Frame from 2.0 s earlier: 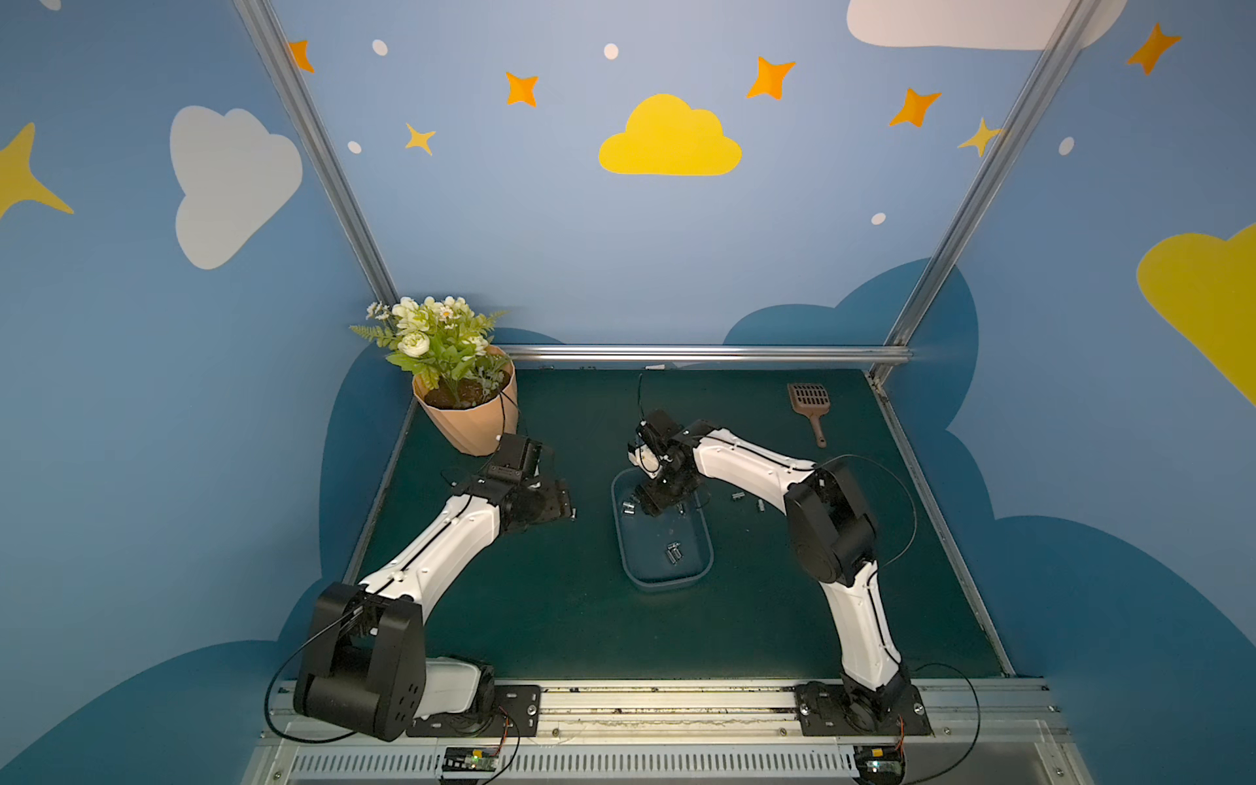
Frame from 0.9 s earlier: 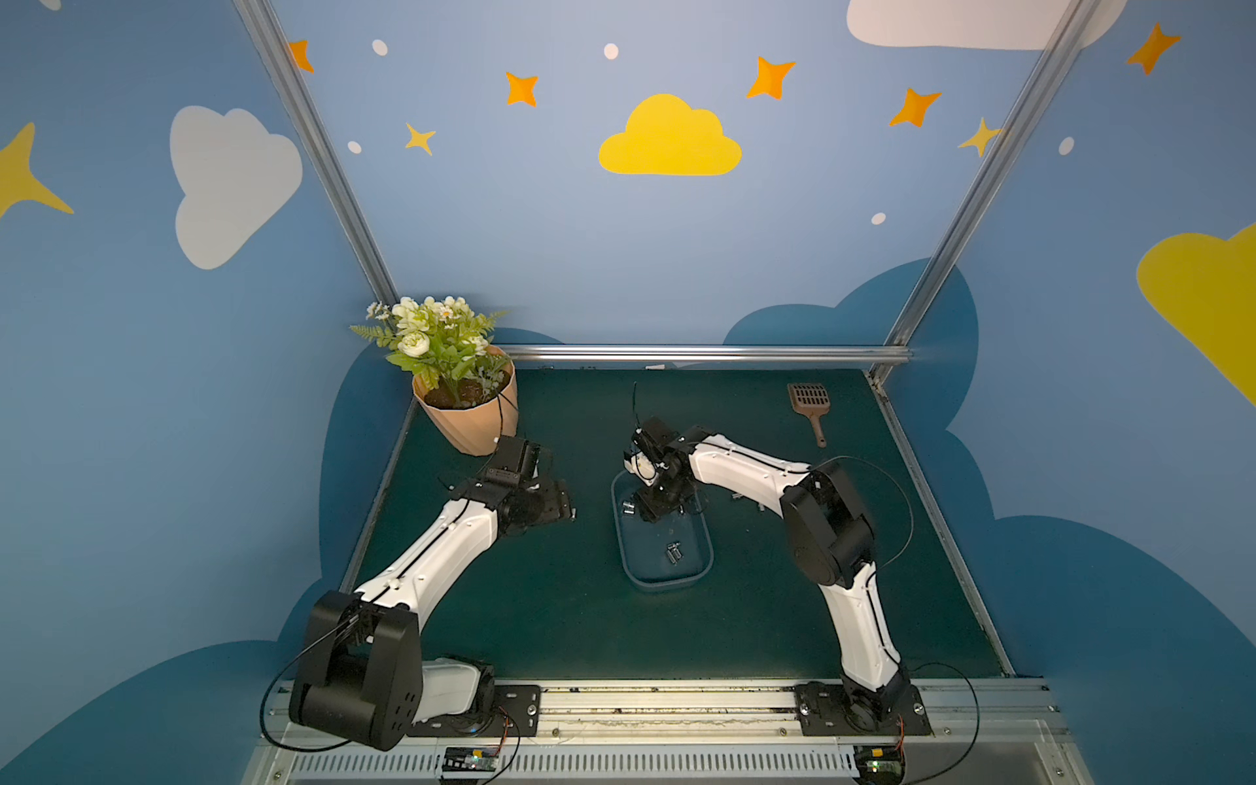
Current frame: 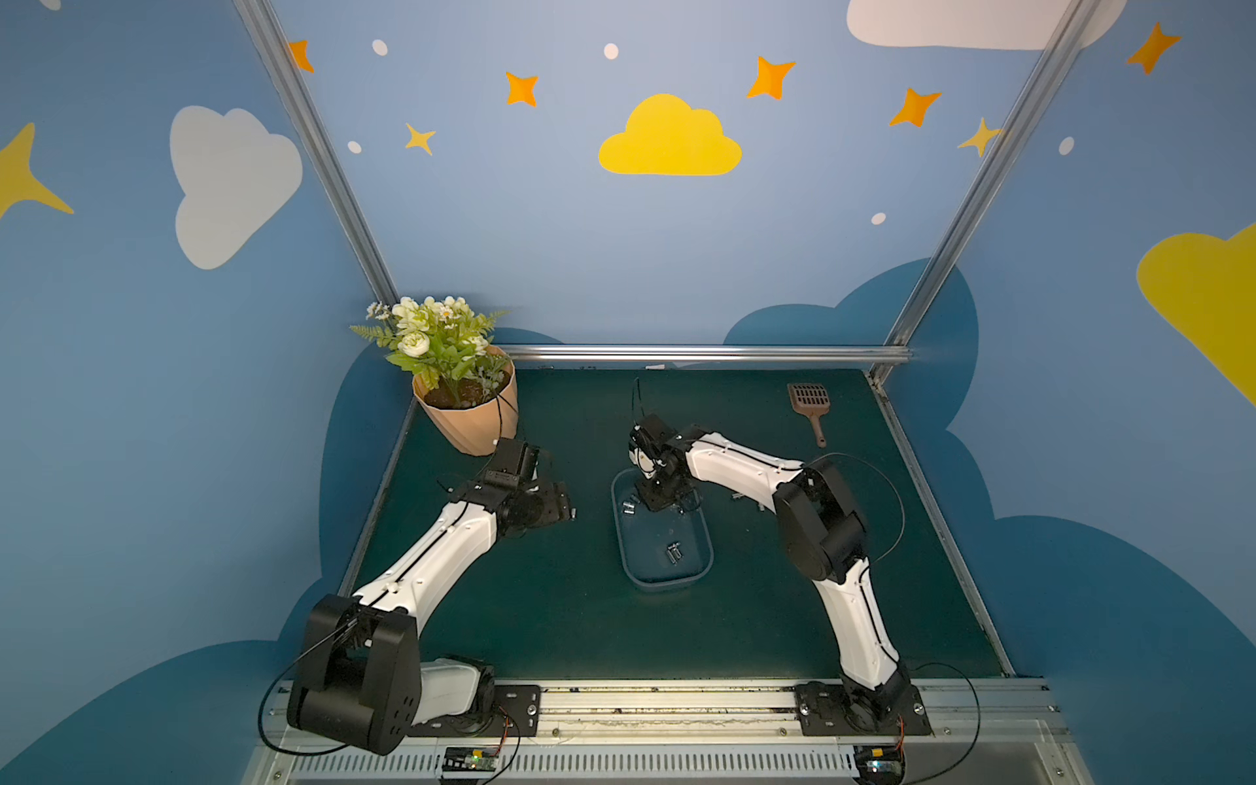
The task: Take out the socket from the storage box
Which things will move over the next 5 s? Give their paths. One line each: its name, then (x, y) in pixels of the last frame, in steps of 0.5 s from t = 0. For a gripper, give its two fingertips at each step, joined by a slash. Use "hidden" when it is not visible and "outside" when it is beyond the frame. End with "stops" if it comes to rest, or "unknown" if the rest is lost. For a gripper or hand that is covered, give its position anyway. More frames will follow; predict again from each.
left gripper: (563, 500)/(567, 514) (563, 500)/(567, 514) (563, 500)/(567, 514) (563, 500)/(567, 514) (563, 500)/(567, 514) (563, 500)/(567, 514) (563, 500)/(567, 514) (563, 500)/(567, 514) (580, 499)/(587, 511) (630, 497)/(646, 500) (657, 500)/(673, 502)
right gripper: (653, 502)/(650, 497) (657, 506)/(653, 500) (697, 480)/(695, 473) (733, 496)/(739, 493) (740, 503)/(748, 501) (740, 508)/(748, 506) (738, 508)/(746, 506) (739, 506)/(749, 504) (741, 500)/(753, 498) (744, 493)/(756, 491) (750, 504)/(761, 502)

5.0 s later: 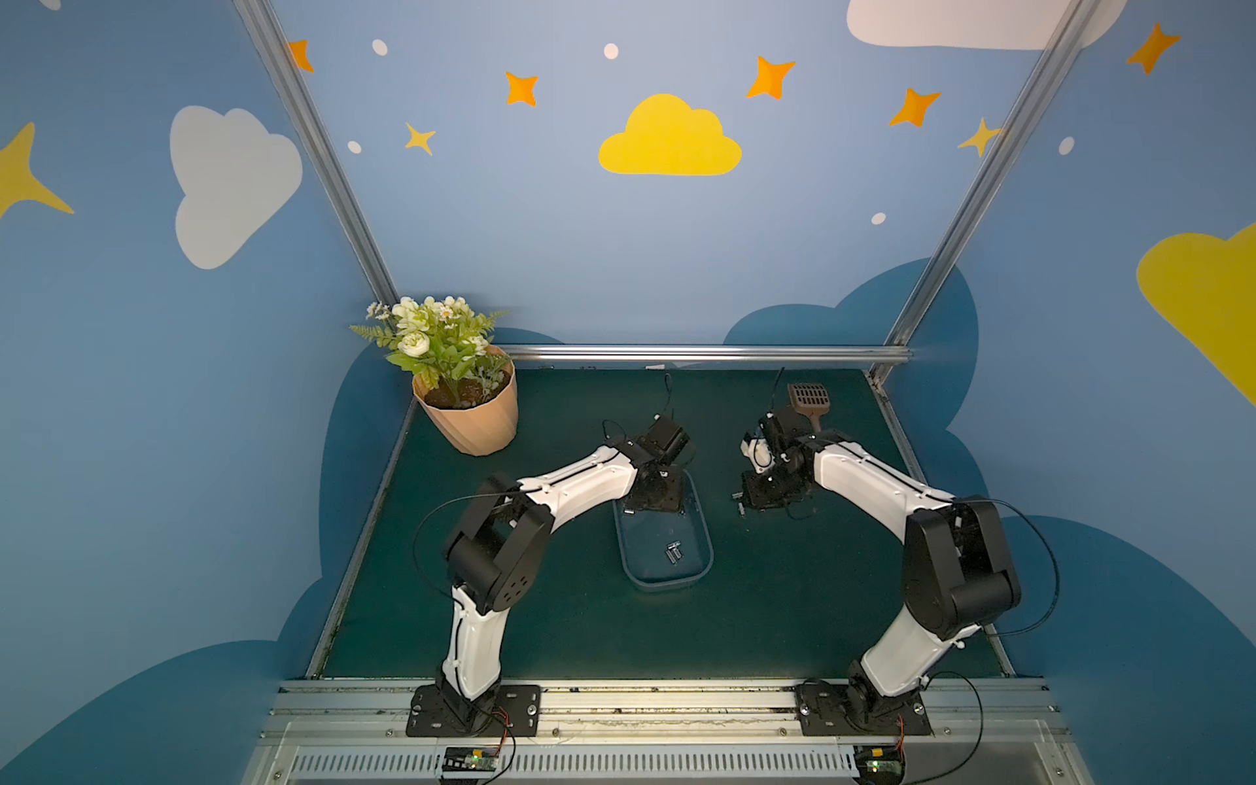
left gripper: (657, 500)/(673, 502) (663, 504)/(679, 506) (666, 500)/(680, 502) (669, 499)/(677, 501) (667, 500)/(675, 502) (653, 494)/(661, 496) (635, 486)/(643, 488) (616, 491)/(623, 492) (595, 504)/(603, 505) (583, 513)/(591, 513) (583, 514)/(591, 514)

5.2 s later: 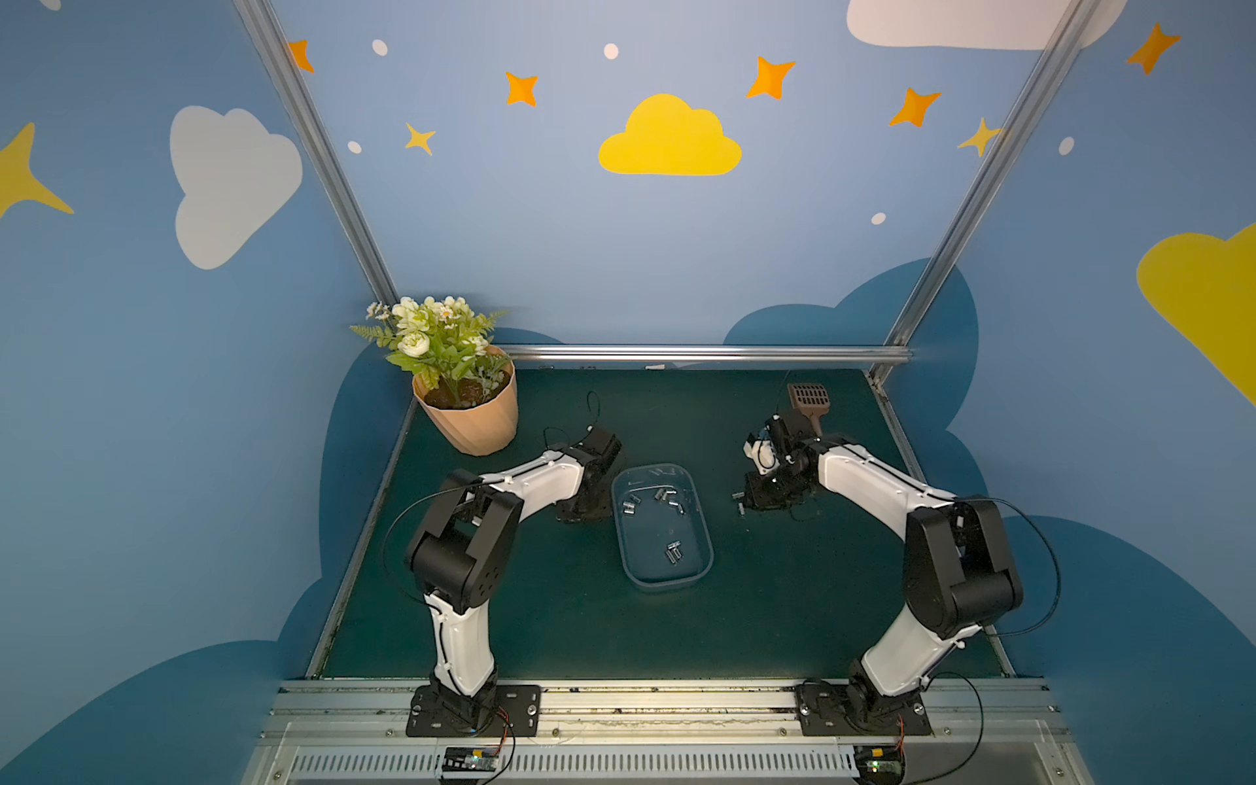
left gripper: (583, 514)/(591, 514) (581, 510)/(593, 510) (575, 500)/(589, 500) (564, 510)/(577, 509) (559, 514)/(573, 512) stops
right gripper: (752, 504)/(763, 502) (752, 504)/(763, 502) (738, 502)/(748, 497) (699, 494)/(702, 485) (671, 499)/(671, 489) (646, 507)/(645, 497) (634, 511)/(632, 501) (632, 512)/(628, 502) (633, 508)/(629, 502) (646, 499)/(644, 492) (665, 495)/(664, 487)

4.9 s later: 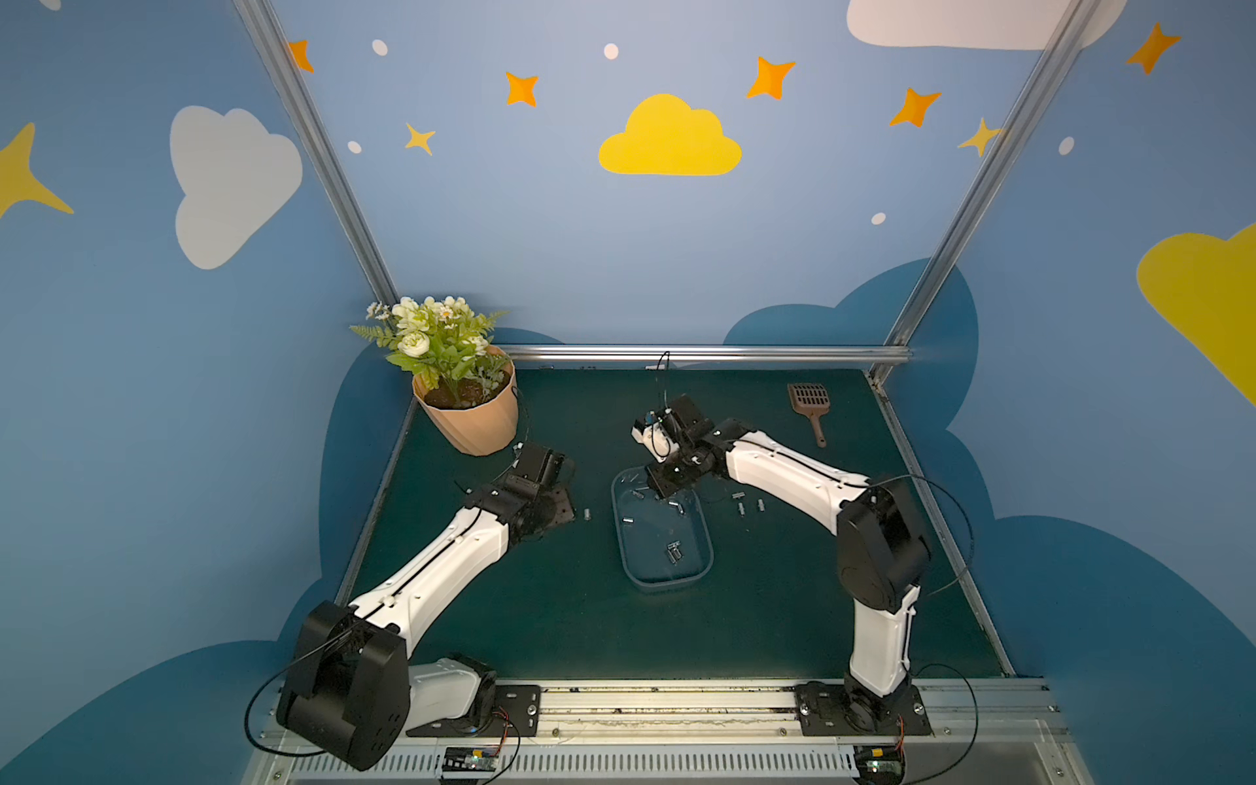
left gripper: (555, 518)/(569, 514) (556, 518)/(570, 514) (557, 518)/(571, 514) (557, 518)/(571, 514) (557, 518)/(571, 514) (557, 518)/(571, 514) (561, 514)/(575, 511) (584, 500)/(597, 501) (614, 495)/(626, 501) (620, 504)/(631, 511) (626, 512)/(636, 520)
right gripper: (657, 493)/(656, 485) (695, 502)/(697, 497) (733, 512)/(739, 509) (755, 518)/(763, 517) (751, 520)/(760, 518) (751, 517)/(762, 515) stops

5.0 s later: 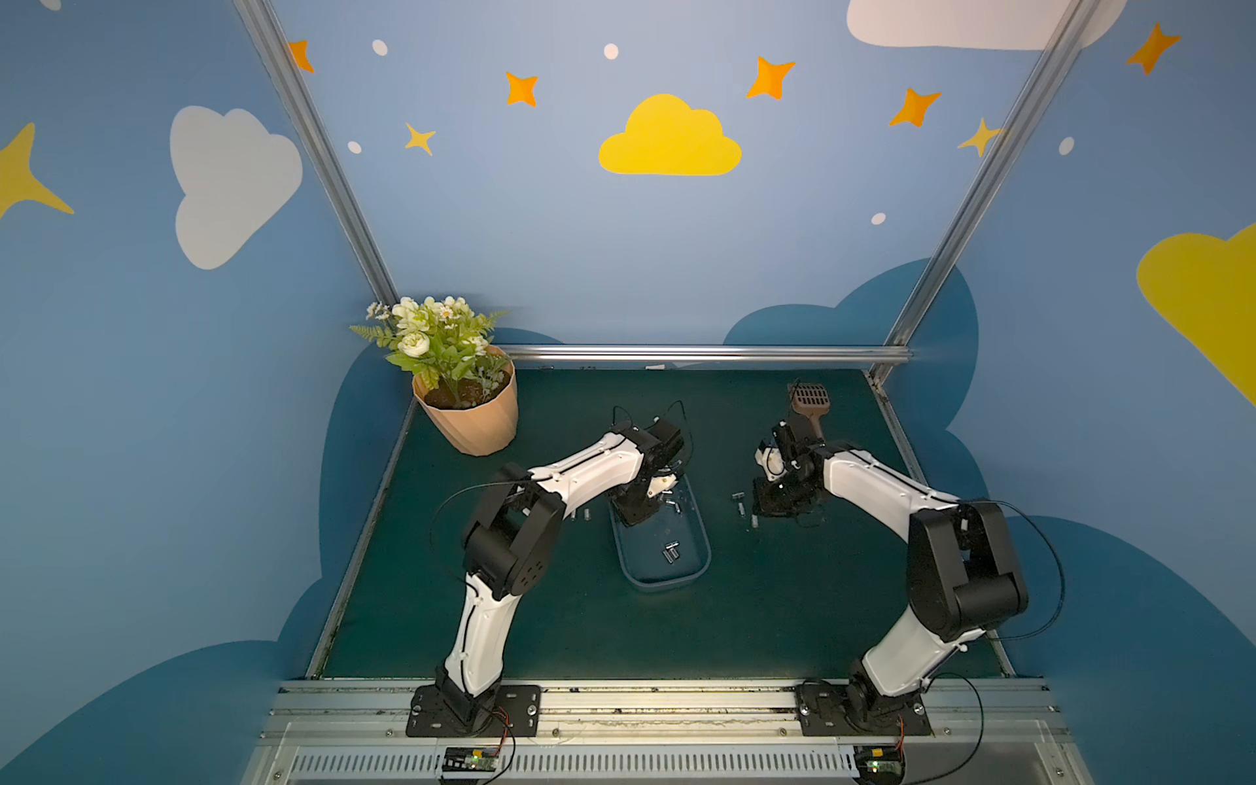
left gripper: (626, 512)/(636, 520) (626, 514)/(636, 522) (627, 511)/(636, 518) (629, 508)/(636, 514) (630, 506)/(637, 510) (632, 503)/(638, 507) (630, 495)/(636, 498) (626, 480)/(632, 484) (564, 503)/(572, 505) (550, 519)/(558, 519) (549, 518)/(557, 518)

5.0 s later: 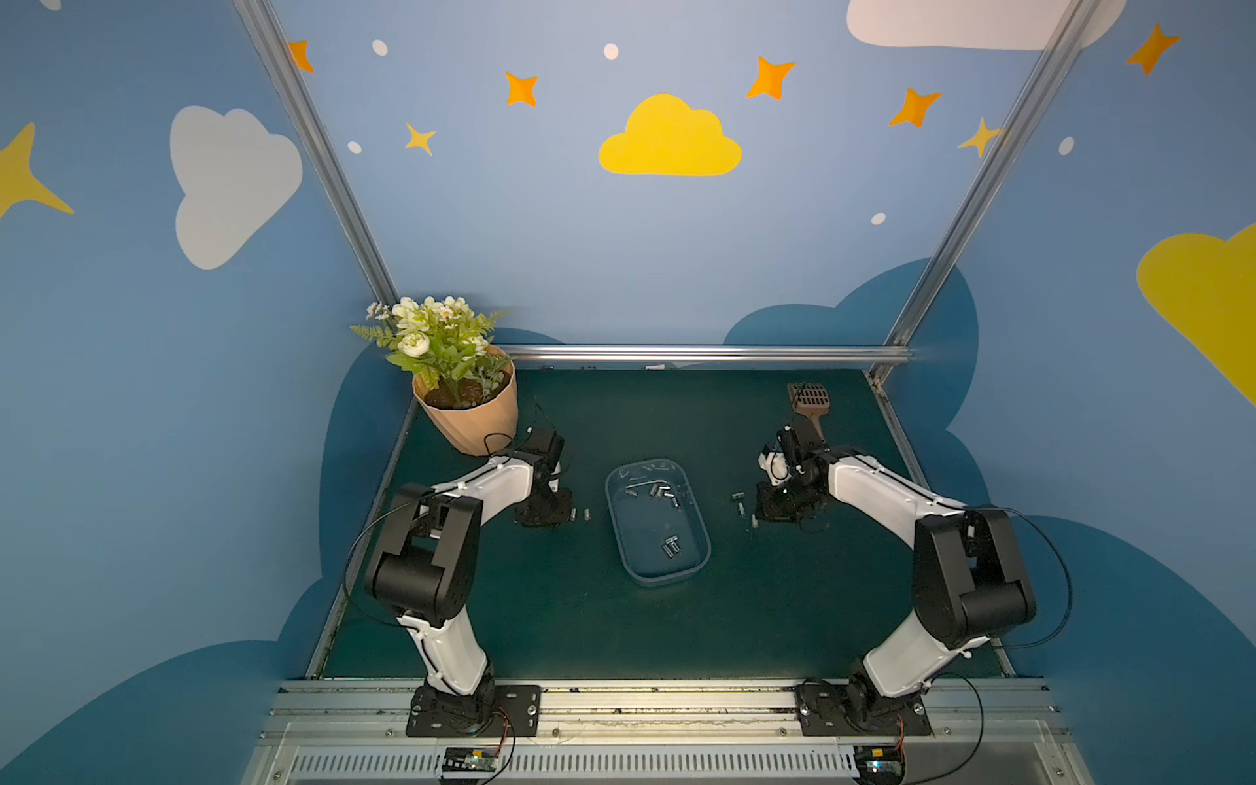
right gripper: (761, 516)/(773, 514) (761, 516)/(773, 514) (761, 516)/(773, 514) (744, 501)/(755, 497) (726, 487)/(736, 481) (688, 483)/(697, 476) (672, 490)/(680, 483) (660, 499)/(669, 493) stops

